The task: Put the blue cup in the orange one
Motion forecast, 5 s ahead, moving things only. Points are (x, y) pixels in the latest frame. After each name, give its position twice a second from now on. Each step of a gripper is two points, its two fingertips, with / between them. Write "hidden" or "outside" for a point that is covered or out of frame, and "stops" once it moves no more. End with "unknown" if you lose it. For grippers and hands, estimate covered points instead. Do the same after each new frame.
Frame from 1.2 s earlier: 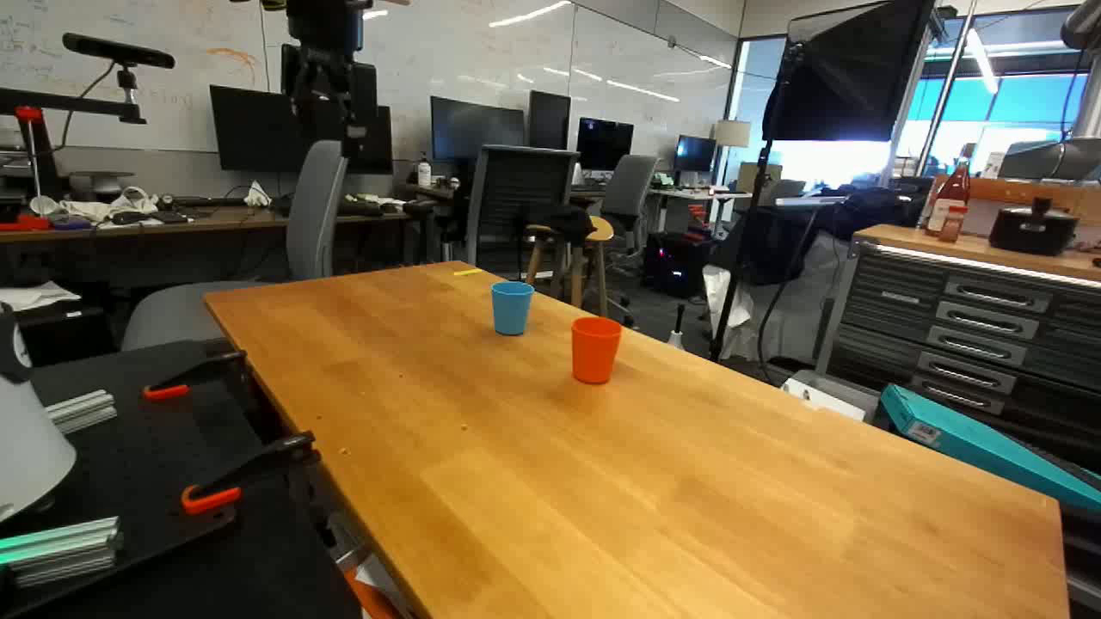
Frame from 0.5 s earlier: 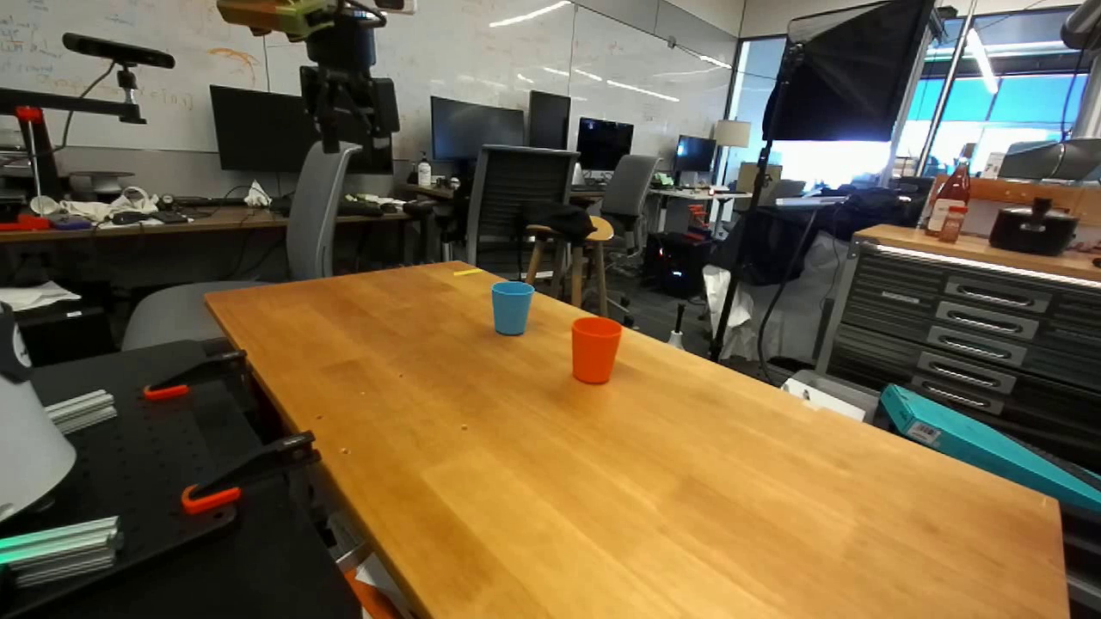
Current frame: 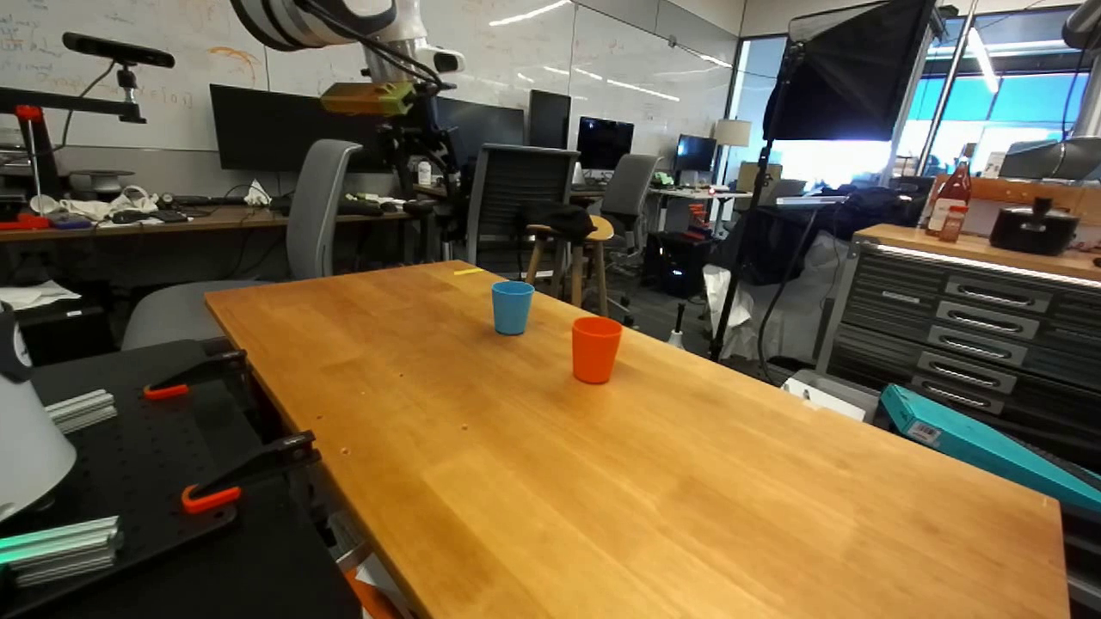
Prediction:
blue plastic cup: (511, 308) (511, 308) (511, 308) (511, 308) (512, 307) (524, 292) (561, 251) (604, 238) (606, 272) (590, 291) (591, 280)
gripper: (452, 195)/(410, 191) (515, 228)/(477, 226) (520, 274)/(483, 271) (511, 294)/(476, 291) (500, 304)/(485, 302) (508, 293)/(506, 293) (548, 242)/(546, 242) (604, 222)/(602, 222) (591, 272)/(589, 272) (578, 285)/(576, 284) (579, 275)/(577, 274)

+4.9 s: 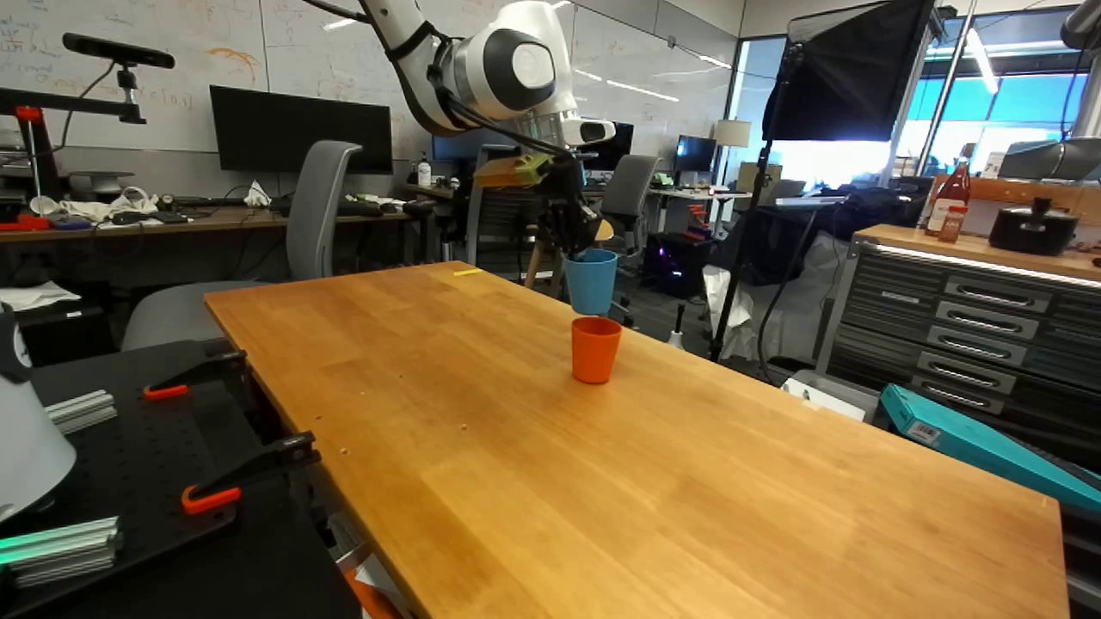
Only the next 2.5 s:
blue plastic cup: (590, 280) (595, 286) (597, 312) (597, 335) stops
gripper: (579, 275)/(577, 275) (585, 277)/(583, 277) (587, 298)/(579, 296) (576, 281)/(547, 275) (539, 197)/(503, 193) (539, 172)/(502, 168)

